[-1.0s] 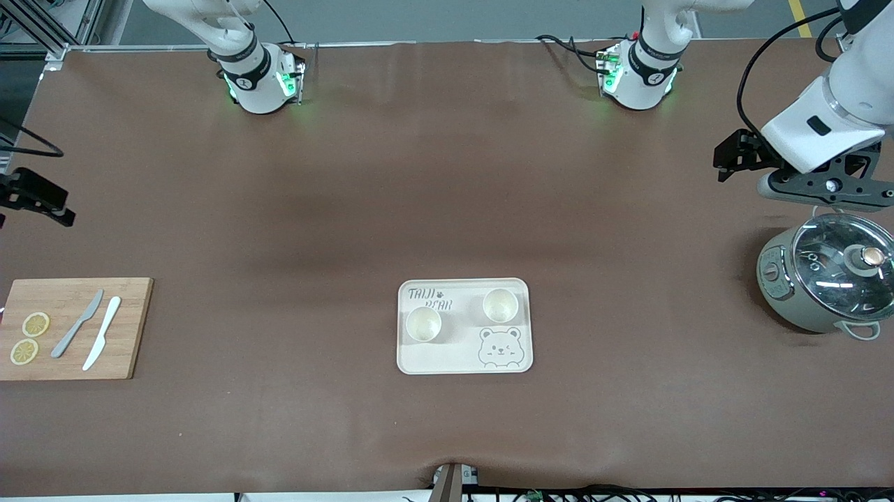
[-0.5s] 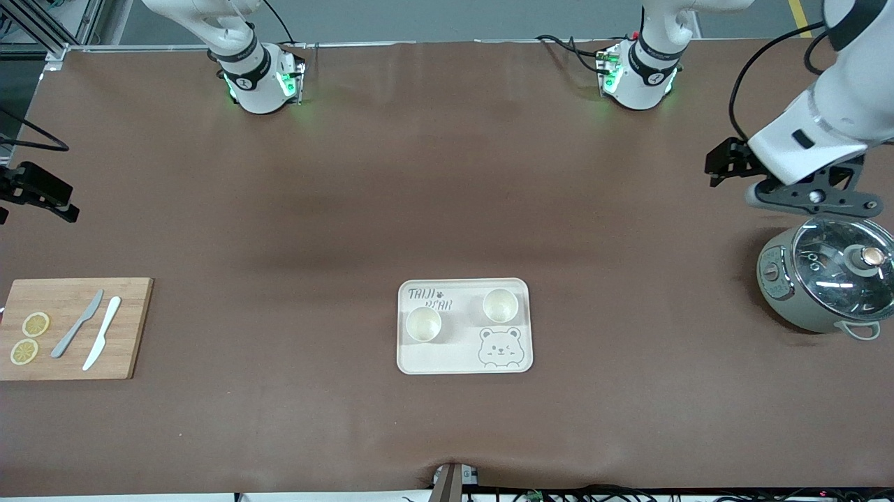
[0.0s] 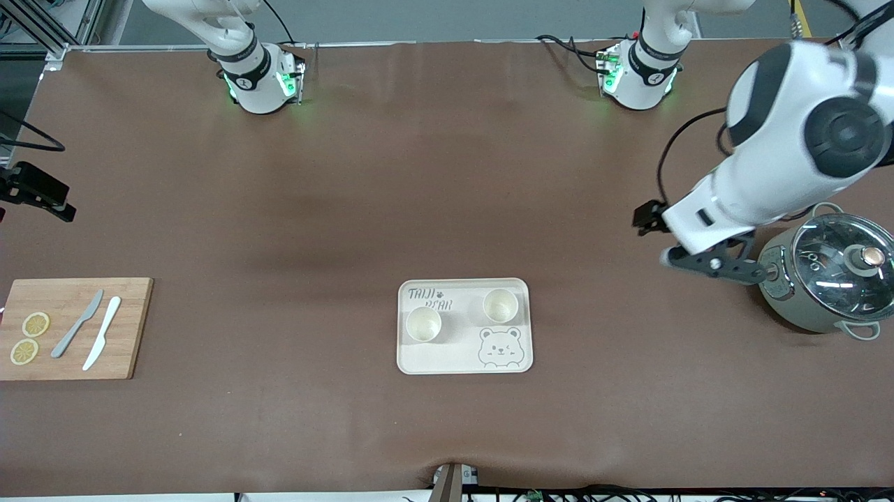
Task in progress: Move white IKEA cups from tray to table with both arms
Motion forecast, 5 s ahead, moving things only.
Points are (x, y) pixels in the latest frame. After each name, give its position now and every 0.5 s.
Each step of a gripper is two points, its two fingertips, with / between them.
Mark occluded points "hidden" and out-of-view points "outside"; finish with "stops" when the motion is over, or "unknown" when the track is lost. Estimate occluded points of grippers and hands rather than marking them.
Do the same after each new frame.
white cup: (500, 304) (500, 304) (500, 304) (500, 304) (500, 304) (500, 304) (500, 304) (500, 304) (508, 307) (552, 287) (597, 263)
robot's left gripper: (641, 232)/(693, 243) (560, 271)/(606, 276) (524, 297)/(565, 298) (514, 301)/(555, 301) (497, 304)/(536, 306) (495, 309)/(533, 311) (495, 311)/(531, 312) (507, 313)/(516, 314) (519, 314)/(521, 314) (565, 292)/(567, 292) (608, 270)/(609, 270)
robot's right gripper: (5, 219)/(70, 217) (94, 267)/(142, 267) (253, 316)/(297, 323) (305, 312)/(348, 320) (356, 314)/(397, 319) (367, 317)/(407, 321) (378, 319)/(417, 323) (384, 322)/(422, 325) (388, 323)/(426, 325) (394, 325)/(423, 326) (404, 327)/(414, 328)

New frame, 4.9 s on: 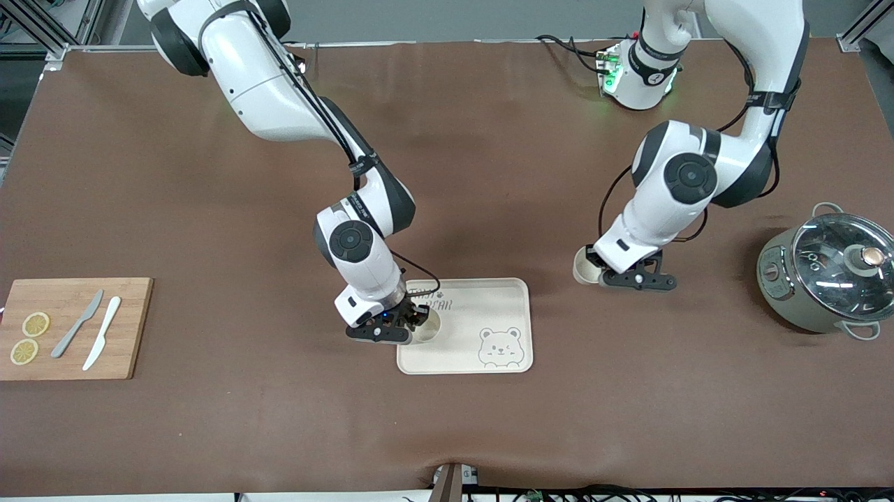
white cup: (423, 325) (418, 326) (365, 324) (239, 296) (200, 297) (208, 306) (219, 314) (227, 317) stops
white cup: (591, 265) (626, 257) (633, 255) stops
robot's left gripper: (602, 271)/(604, 271) (637, 264)/(639, 264) (643, 261)/(644, 262) (644, 262)/(645, 263) (641, 264)/(644, 265) (635, 256)/(661, 260) (653, 229)/(698, 235) (703, 257)/(753, 260) (707, 260)/(760, 265) (708, 212)/(768, 221) (704, 178)/(766, 186)
robot's right gripper: (403, 327)/(415, 328) (409, 329)/(410, 329) (353, 327)/(355, 327) (217, 297)/(219, 296) (173, 305)/(174, 305) (186, 313)/(188, 313) (204, 321)/(206, 320) (213, 323)/(215, 323) (202, 327)/(224, 322) (153, 326)/(194, 315) (67, 269)/(120, 260)

